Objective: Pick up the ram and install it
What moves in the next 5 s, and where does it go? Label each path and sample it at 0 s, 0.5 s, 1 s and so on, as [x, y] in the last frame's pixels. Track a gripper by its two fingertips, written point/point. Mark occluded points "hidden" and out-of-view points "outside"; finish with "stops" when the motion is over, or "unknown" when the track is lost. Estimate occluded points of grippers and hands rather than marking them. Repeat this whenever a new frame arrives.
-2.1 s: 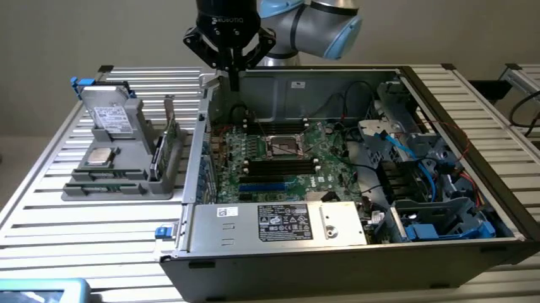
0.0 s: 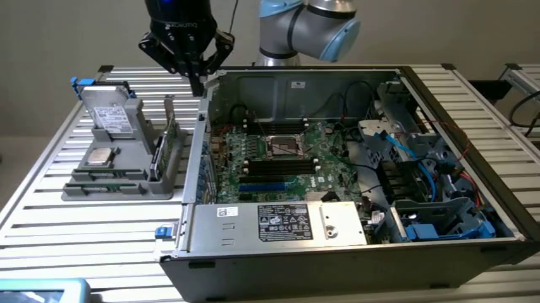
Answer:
gripper: [199, 93]/[198, 93] [184, 95]/[184, 95] [170, 99]/[170, 99] [158, 105]/[157, 105] [147, 112]/[146, 112] [134, 119]/[134, 119] [121, 123]/[121, 123] [107, 126]/[107, 126] [95, 129]/[94, 129] stops

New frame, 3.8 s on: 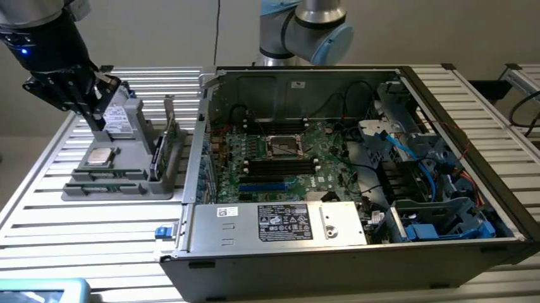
gripper: [99, 128]/[99, 128] [92, 130]/[92, 130] [94, 130]/[93, 130] [94, 132]/[94, 132] [94, 133]/[94, 133] stops

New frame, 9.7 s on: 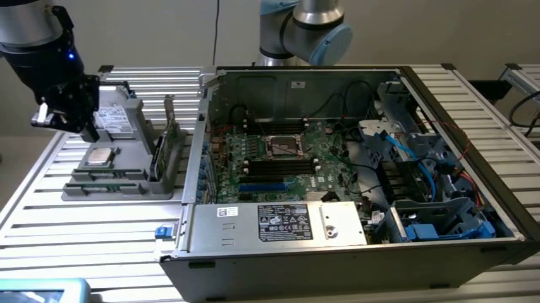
gripper: [92, 140]/[92, 140] [93, 140]/[92, 141] [92, 140]/[92, 141] [94, 137]/[89, 144] [95, 138]/[88, 149] [96, 142]/[90, 153] [98, 147]/[91, 158] [99, 151]/[92, 162] [100, 156]/[94, 167] [101, 161]/[95, 173] [103, 165]/[97, 176]

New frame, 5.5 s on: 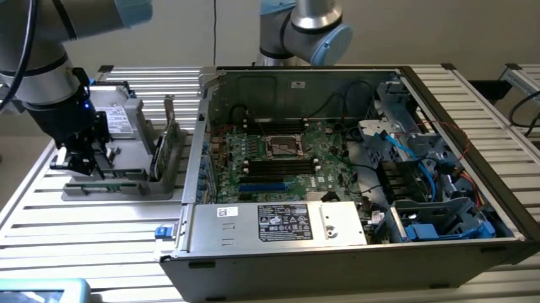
green RAM stick: [102, 188] [102, 188] [102, 188] [102, 188] [102, 188] [102, 188] [102, 188] [101, 186] [100, 185] [98, 181] [92, 175]
gripper: [105, 168]/[99, 179] [107, 171]/[101, 182] [109, 174]/[103, 185] [110, 177]/[105, 188] [112, 179]/[106, 190] [112, 180]/[107, 191] [113, 181]/[107, 192] [111, 183]/[107, 192] [109, 185]/[108, 187] [104, 179]/[103, 180] [99, 171]/[98, 173]

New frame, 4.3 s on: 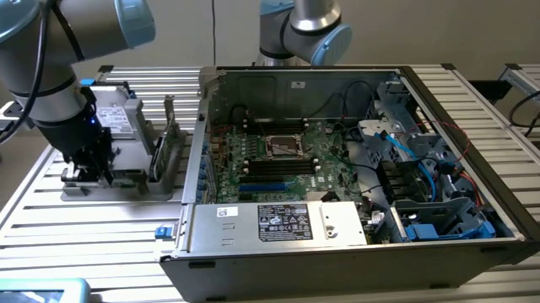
green RAM stick: [100, 183] [94, 177] [89, 171] [85, 164] [82, 156] [82, 147] [83, 137] [85, 126] [88, 117] [96, 111] [107, 106]
gripper: [106, 181]/[105, 183] [101, 174]/[101, 176] [97, 168]/[96, 169] [93, 161]/[92, 163] [91, 153]/[90, 154] [92, 144]/[91, 146] [93, 134]/[92, 136] [95, 123]/[95, 125] [100, 115]/[99, 116] [108, 108]/[107, 110] [118, 104]/[118, 106]

